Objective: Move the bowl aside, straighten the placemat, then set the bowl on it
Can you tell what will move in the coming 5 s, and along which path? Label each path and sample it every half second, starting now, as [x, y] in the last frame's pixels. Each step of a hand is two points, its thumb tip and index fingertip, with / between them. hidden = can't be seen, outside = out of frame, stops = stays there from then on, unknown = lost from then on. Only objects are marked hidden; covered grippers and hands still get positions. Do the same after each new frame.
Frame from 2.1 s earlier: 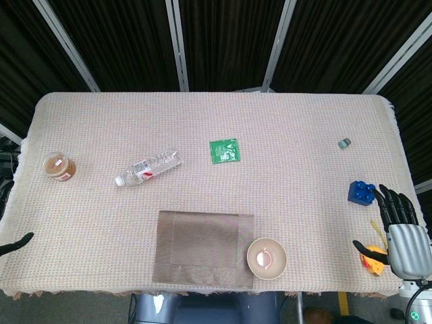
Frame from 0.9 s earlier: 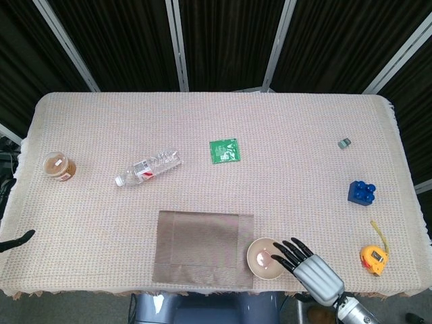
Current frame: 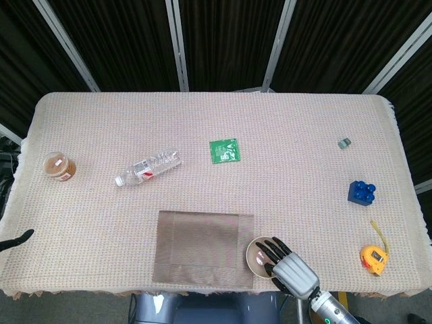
beige bowl: [265, 257] [260, 248] [273, 209] [297, 165] [312, 153] [314, 159] stops
left robot hand: [33, 231]/[13, 179] [32, 231]/[12, 179] [32, 230]/[12, 178] [32, 229]/[13, 178] [36, 229]/[19, 178] [53, 234]/[42, 186] [99, 253]/[107, 224] [129, 275]/[135, 264] [143, 280]/[149, 272] [149, 281]/[155, 273] [152, 280]/[158, 273]
right robot hand: [273, 279]/[269, 273] [269, 267]/[267, 260] [283, 227]/[282, 221] [304, 179]/[304, 172] [316, 167]/[318, 153] [319, 187]/[328, 142] [344, 219]/[359, 169] [343, 236]/[361, 185] stops

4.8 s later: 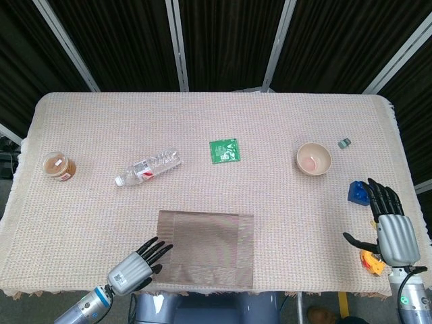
brown woven placemat: [204, 248] [204, 248] [204, 248] [204, 248] [205, 247] [205, 236] [201, 221] [199, 214] stops
left robot hand: [151, 279]/[157, 272] [155, 280]/[159, 274] [156, 279]/[159, 275] [158, 276]/[161, 271] [165, 252]/[167, 247] [166, 194]/[168, 188] [153, 163]/[153, 156] [126, 170]/[121, 137] [81, 202]/[69, 153] [57, 218]/[42, 168] [55, 218]/[38, 168]
right robot hand: [344, 234]/[362, 183] [344, 234]/[363, 183] [345, 234]/[364, 183] [346, 233]/[365, 182] [347, 232]/[366, 181] [350, 230]/[370, 179] [351, 229]/[370, 179] [340, 236]/[353, 185] [305, 266]/[293, 224] [276, 285]/[250, 252] [262, 285]/[234, 258]

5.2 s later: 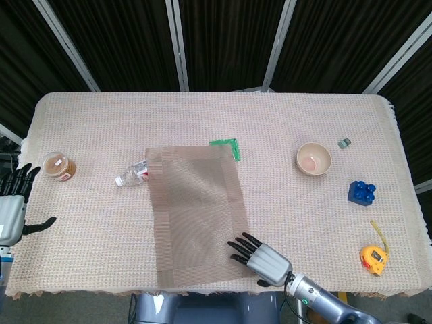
brown woven placemat: [199, 215] [199, 215] [196, 211] [196, 211] [198, 214] [214, 221] [235, 226] [243, 215] [246, 214] stops
left robot hand: [55, 219]/[39, 168] [55, 219]/[39, 168] [55, 219]/[40, 168] [57, 220]/[42, 169] [58, 220]/[43, 170] [60, 222]/[46, 171] [61, 223]/[48, 173] [61, 224]/[49, 173] [72, 225]/[64, 176] [108, 225]/[112, 186] [152, 222]/[163, 204]
right robot hand: [259, 282]/[232, 257] [252, 279]/[225, 254] [246, 271]/[225, 248] [245, 268]/[229, 250] [245, 269]/[238, 259] [268, 262]/[261, 253] [299, 245]/[291, 237] [308, 219]/[296, 209] [322, 213]/[298, 190] [334, 223]/[328, 180] [335, 236]/[350, 184]

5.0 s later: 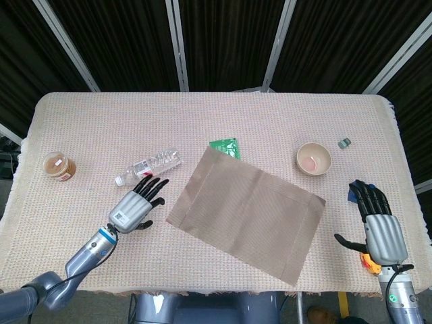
brown woven placemat: [246, 214] [246, 214] [248, 214] [248, 214] [247, 214] [236, 217] [219, 227] [207, 236] [204, 242] stops
left robot hand: [152, 222]/[163, 204] [162, 215]/[174, 199] [172, 218]/[183, 204] [175, 216]/[185, 205] [175, 218]/[183, 207] [164, 225]/[171, 214] [145, 249]/[152, 237] [136, 269]/[143, 258] [134, 280]/[140, 270] [131, 279]/[139, 262] [120, 275]/[138, 230]

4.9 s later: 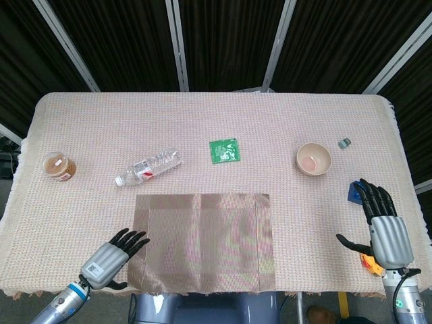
beige bowl: [314, 159] [314, 159] [314, 159] [314, 159] [314, 159] [316, 158] [308, 161] [266, 191] [218, 234] [207, 236] [207, 236]
left robot hand: [126, 284]/[149, 240] [95, 240]/[97, 189] [68, 212]/[54, 161] [61, 208]/[46, 158] [59, 205]/[44, 156] [62, 207]/[48, 157] [67, 209]/[54, 160] [67, 211]/[55, 161] [61, 209]/[47, 159] stops
right robot hand: [337, 236]/[354, 184] [337, 236]/[352, 184] [335, 222]/[342, 176] [330, 197]/[331, 164] [316, 185]/[318, 165] [315, 178]/[316, 167] [305, 181]/[306, 174] [272, 211]/[269, 203] [230, 251]/[223, 242] [217, 252]/[206, 241] [216, 252]/[190, 234]

